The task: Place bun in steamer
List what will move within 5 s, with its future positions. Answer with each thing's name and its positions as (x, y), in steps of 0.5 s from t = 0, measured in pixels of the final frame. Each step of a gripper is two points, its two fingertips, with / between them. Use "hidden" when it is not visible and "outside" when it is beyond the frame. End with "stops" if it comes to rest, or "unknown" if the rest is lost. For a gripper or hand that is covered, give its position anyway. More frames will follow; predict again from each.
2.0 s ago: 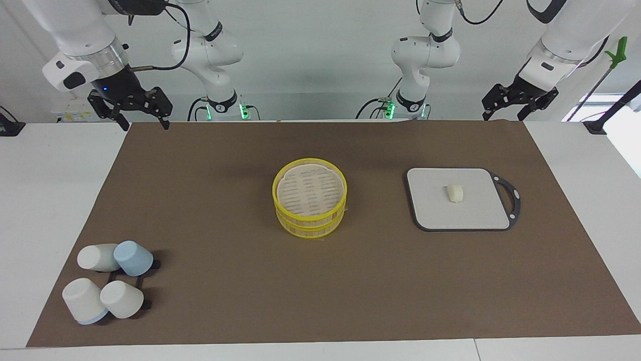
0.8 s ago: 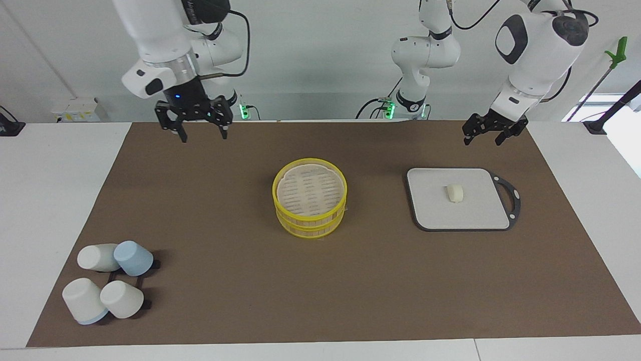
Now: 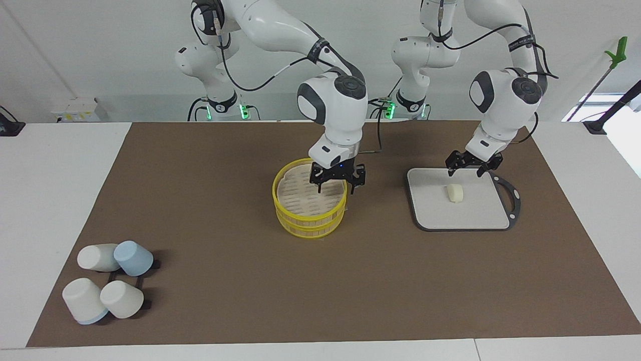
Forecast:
yellow-rimmed woven steamer lid: (309, 193) (309, 193) (309, 193) (309, 192) (268, 193) (160, 186) (117, 184) (117, 183) (121, 185) (156, 192) (279, 195)
small white bun: (455, 193) (455, 193) (455, 193) (455, 193) (457, 194) (420, 195) (343, 190) (321, 198) (316, 200) stops
robot's left gripper: (451, 175)/(478, 175) (447, 190)/(473, 190) (446, 194)/(471, 195) (445, 195)/(467, 196) (452, 197)/(459, 197) (419, 198)/(426, 196) (333, 193)/(341, 192) (312, 203)/(321, 201) (304, 202)/(328, 199) (364, 187)/(391, 180) (483, 159)/(512, 155)
robot's right gripper: (320, 192)/(350, 193) (323, 192)/(352, 193) (332, 190)/(351, 190) (344, 190)/(346, 190) (313, 191)/(316, 191) (205, 178)/(208, 178) (158, 172)/(161, 172) (160, 172)/(163, 172) (162, 172)/(165, 172) (199, 181)/(202, 180) (319, 190)/(322, 190)

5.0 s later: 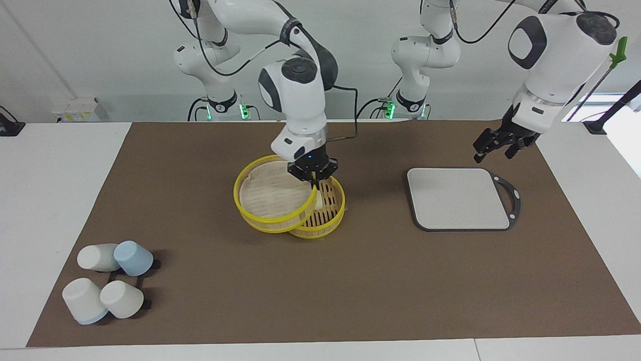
yellow-rimmed woven steamer lid: (275, 194) (300, 201) (305, 196) (309, 196) (310, 196) (310, 194) (311, 194) (304, 194) (303, 193) (306, 189) (308, 190)
robot's left gripper: (477, 161)/(506, 157) (492, 137)/(521, 136) (489, 132)/(521, 130) (483, 137)/(515, 136) (487, 141)/(518, 139) (486, 140)/(518, 139) (488, 136)/(521, 135) stops
robot's right gripper: (312, 188)/(315, 188) (336, 197)/(338, 197) (341, 193)/(344, 193) (345, 194)/(347, 193) (345, 196)/(348, 196) (344, 194)/(346, 194) (345, 192)/(348, 192) (339, 190)/(343, 190) (337, 187)/(341, 187) (339, 190)/(342, 190) (342, 192)/(345, 192)

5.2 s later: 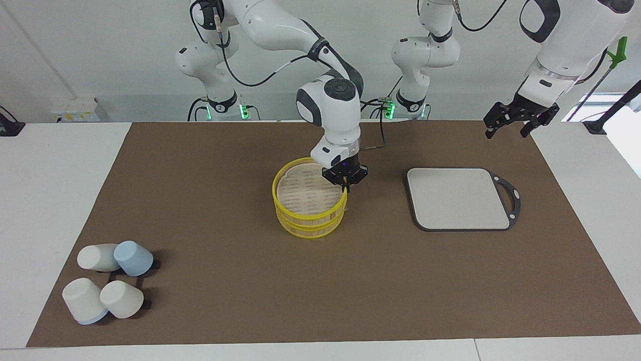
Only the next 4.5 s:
robot's right gripper: (344, 191)/(347, 191) (342, 194)/(345, 194) (340, 194)/(347, 193) (335, 193)/(349, 193) (297, 175)/(330, 176) (202, 149)/(238, 150) (139, 133)/(177, 132) (124, 132)/(161, 133) (124, 129)/(164, 131) (119, 128)/(158, 130)

